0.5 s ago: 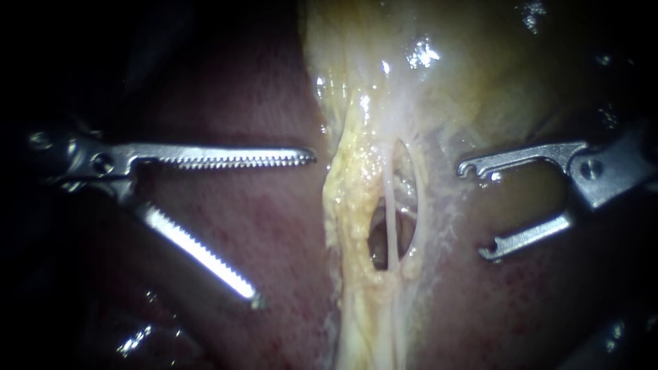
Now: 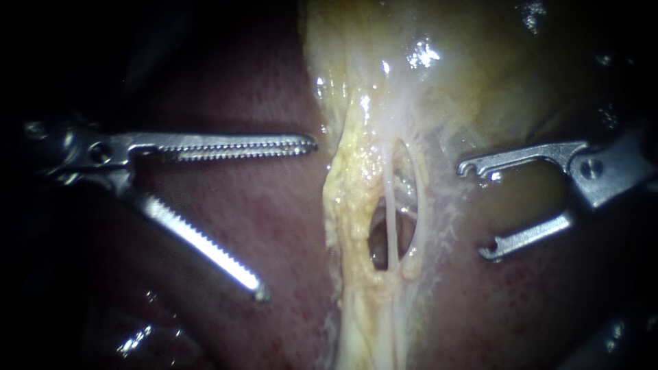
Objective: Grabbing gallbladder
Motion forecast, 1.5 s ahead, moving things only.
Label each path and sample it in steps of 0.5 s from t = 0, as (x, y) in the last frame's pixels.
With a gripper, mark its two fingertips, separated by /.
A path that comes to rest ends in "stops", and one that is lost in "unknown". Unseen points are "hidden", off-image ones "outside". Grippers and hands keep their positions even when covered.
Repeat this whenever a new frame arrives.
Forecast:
left gripper: (316, 143)/(265, 296) (340, 133)/(321, 252) (356, 131)/(354, 211) (359, 140)/(354, 172)

